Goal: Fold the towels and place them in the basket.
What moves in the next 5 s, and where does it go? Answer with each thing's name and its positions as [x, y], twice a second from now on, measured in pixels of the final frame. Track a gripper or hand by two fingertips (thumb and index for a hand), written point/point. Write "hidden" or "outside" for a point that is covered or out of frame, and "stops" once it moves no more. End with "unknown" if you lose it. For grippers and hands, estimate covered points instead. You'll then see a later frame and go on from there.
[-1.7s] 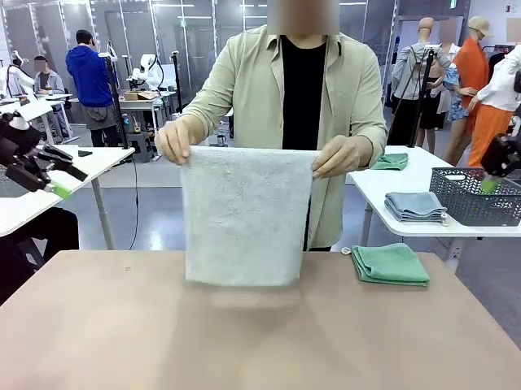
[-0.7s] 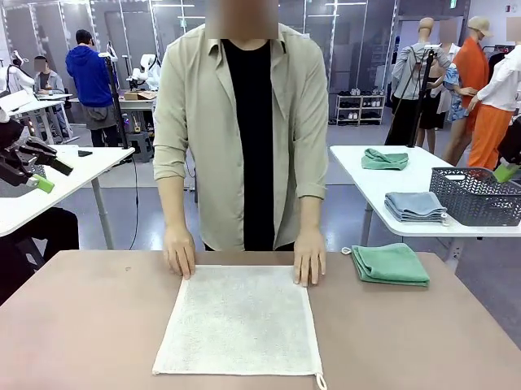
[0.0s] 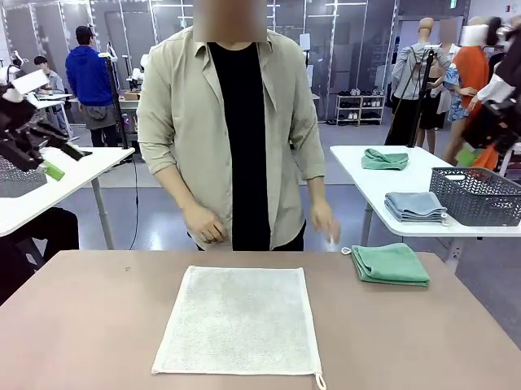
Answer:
hand on the left: [225, 235]/[222, 241] [245, 240]/[240, 249] [264, 246]/[258, 257] outside outside outside outside outside outside outside outside
hand on the right: [317, 230]/[330, 243] [314, 212]/[321, 223] [311, 193]/[312, 202] outside outside outside outside outside outside outside outside
robot's left gripper: [62, 177]/[81, 158] [98, 192]/[118, 168] [107, 248]/[130, 221] [107, 269]/[128, 239] [104, 268]/[126, 238] [104, 276]/[126, 245] [104, 278]/[126, 246] [106, 278]/[127, 246] [128, 289]/[146, 253] [142, 326]/[160, 286] [148, 354]/[166, 313]
robot's right gripper: [494, 155]/[462, 162] [403, 144]/[387, 170] [350, 215]/[348, 250] [346, 250]/[351, 285] [336, 268]/[345, 302] [331, 253]/[338, 283] [328, 252]/[334, 281] [327, 252]/[334, 282] [314, 264]/[321, 294] [313, 285]/[319, 315] [312, 306]/[316, 337]

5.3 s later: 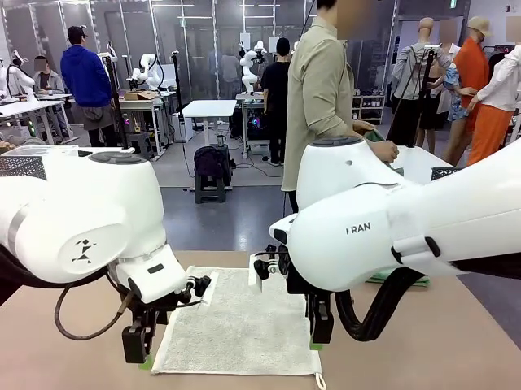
green towel: [379, 152] [396, 141] [412, 130] [421, 127] [402, 151] [383, 175] [382, 174] [382, 173] [382, 172] [385, 173] [388, 175]
hand on the left: [394, 145]/[397, 154] [408, 128]/[412, 136] [422, 110]/[428, 117] [428, 103]/[433, 110] [398, 138]/[399, 146] [368, 172]/[365, 182] [384, 173]/[382, 182] [400, 173]/[400, 181] [416, 174]/[418, 181] [405, 175]/[406, 183] [393, 176]/[394, 184]
hand on the right: [370, 125]/[376, 128] [381, 113]/[387, 117] [393, 100]/[399, 105] [402, 90]/[408, 96] outside outside outside outside [369, 153]/[375, 158] [372, 153]/[376, 159] [375, 153]/[376, 161]
robot's left gripper: [146, 365]/[163, 324] [144, 381]/[158, 339] outside/[165, 349] outside/[167, 349] [156, 388]/[169, 348] [156, 388]/[169, 348] [154, 385]/[167, 346] [156, 386]/[167, 352] [159, 377]/[167, 352] [160, 374]/[166, 355] [163, 364]/[164, 361]
robot's right gripper: [311, 320]/[315, 350] [312, 333]/[314, 363] [311, 345]/[313, 376] [312, 355]/[314, 385] [315, 363]/outside [313, 360]/outside [312, 360]/outside [313, 367]/outside [313, 370]/[314, 385] [314, 373]/[314, 379] [314, 374]/[314, 376]

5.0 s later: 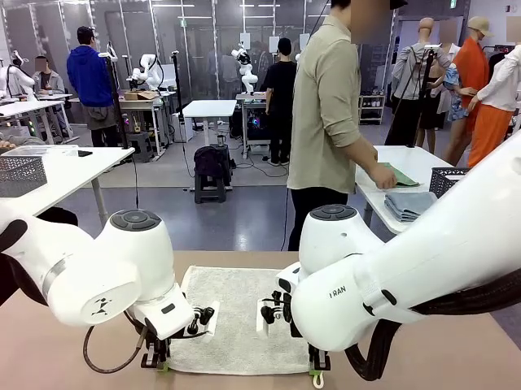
white towel: [242, 321] [243, 321] [243, 321] [242, 315] [242, 309] [242, 307] [241, 301] [241, 295] [240, 291] stops
green towel: [388, 175] [385, 171] [372, 160] [372, 155] [372, 156] [374, 162] hidden hidden hidden hidden hidden
hand on the left: [393, 176]/[394, 184] [380, 171]/[379, 178] [378, 165]/[374, 173] [375, 164]/[372, 173] [374, 164]/[371, 172] [374, 164]/[372, 172] outside outside outside outside outside
hand on the right: [375, 153]/[376, 161] [370, 150]/[374, 157] [360, 137]/[367, 144] [366, 133]/[374, 138] [371, 138]/[380, 144] [377, 154]/[385, 158] [384, 160]/[392, 165] outside outside outside outside
robot's left gripper: [163, 364]/[164, 361] [166, 362]/[167, 360] [166, 362]/[166, 360] [164, 348]/[165, 346] [159, 339]/[159, 337] [164, 329]/[165, 326] [171, 298]/[172, 296] [170, 274]/[171, 273] [170, 266]/[170, 264] stops
robot's right gripper: [314, 374]/[314, 376] [313, 373]/[313, 376] [313, 373]/[313, 375] [312, 363]/[312, 366] [314, 352]/[314, 354] [314, 341]/[314, 344] [304, 313]/[305, 315] [309, 286]/[309, 289] [312, 272]/[312, 274] stops

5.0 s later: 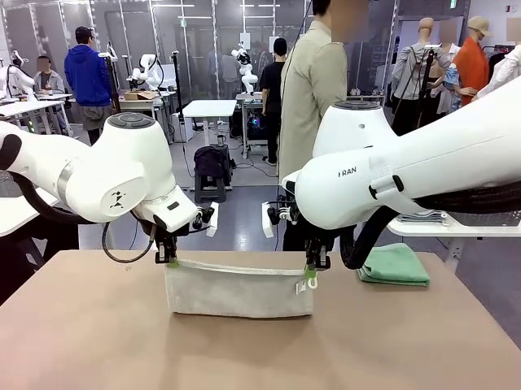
hand on the left: outside outside outside outside [434, 202]/[442, 211] [430, 203]/[437, 214] [424, 206]/[429, 218] outside [342, 211]/[345, 223] [420, 199]/[418, 211] [431, 208]/[429, 220]
robot's left gripper: [172, 263]/[172, 261] [176, 251]/[176, 250] [183, 254]/[183, 252] [185, 258]/[185, 256] [190, 261]/[190, 260] [195, 257]/[195, 256] [196, 260]/[197, 250] [192, 252]/[192, 233] [175, 223]/[179, 204] [124, 204]/[134, 184] [90, 207]/[102, 187]
robot's right gripper: [309, 273]/[309, 275] [310, 259]/[310, 260] [300, 256]/[301, 258] [297, 263]/[297, 265] [299, 266]/[299, 268] [303, 261]/[303, 263] [302, 257]/[302, 265] [305, 241]/[305, 256] [322, 221]/[320, 235] [351, 204]/[339, 222] [361, 236]/[337, 239]

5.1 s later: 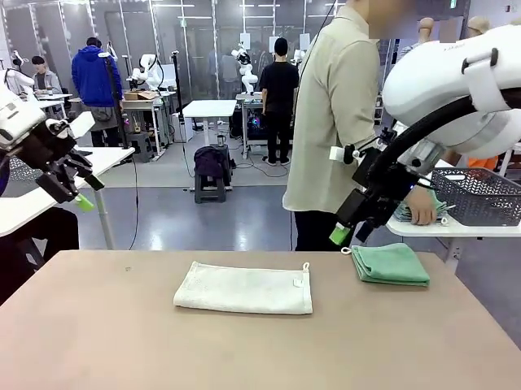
dark gray plastic basket: [479, 196] [479, 196] [479, 196] [479, 196] hidden hidden hidden hidden hidden [407, 164] [408, 164]
robot's left gripper: [89, 208]/[100, 187] [91, 207]/[101, 188] [93, 209]/[102, 190] [95, 209]/[104, 191] [96, 210]/[105, 191] [92, 215]/[105, 198] [80, 217]/[97, 200] stops
robot's right gripper: [358, 242]/[334, 241] [345, 242]/[318, 229] [347, 247]/[317, 232] [347, 246]/[317, 232] [346, 249]/[316, 234] [341, 261]/[311, 246] [329, 274]/[296, 258] [322, 287]/[288, 273] [318, 286]/[284, 273] [314, 287]/[282, 276] [318, 286]/[286, 276]

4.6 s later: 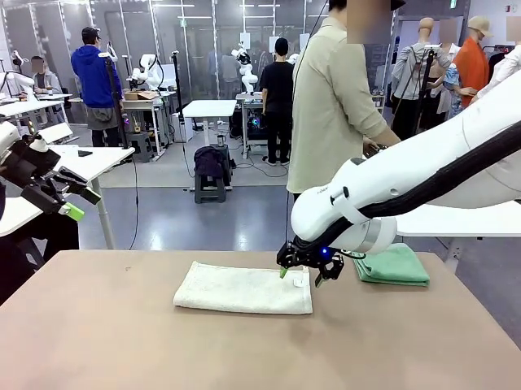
hand on the left: outside outside outside [360, 168]/[357, 179] outside outside outside outside [299, 201]/[295, 212] [289, 196]/[285, 206] [275, 192]/[271, 201]
hand on the right: [375, 145]/[374, 154] [372, 148]/[370, 156] [368, 150]/[365, 158] [362, 152]/[361, 160] outside outside outside outside outside outside [328, 172]/[331, 183]
robot's right gripper: [315, 287]/[282, 276] [318, 286]/[286, 277] [316, 292]/[284, 282] [311, 293]/[284, 286] [311, 295]/[285, 288] [308, 296]/[287, 290] [305, 295]/[291, 291] [300, 293]/[296, 292] [300, 293]/[299, 292] [308, 293]/[296, 290] [313, 292]/[297, 288]

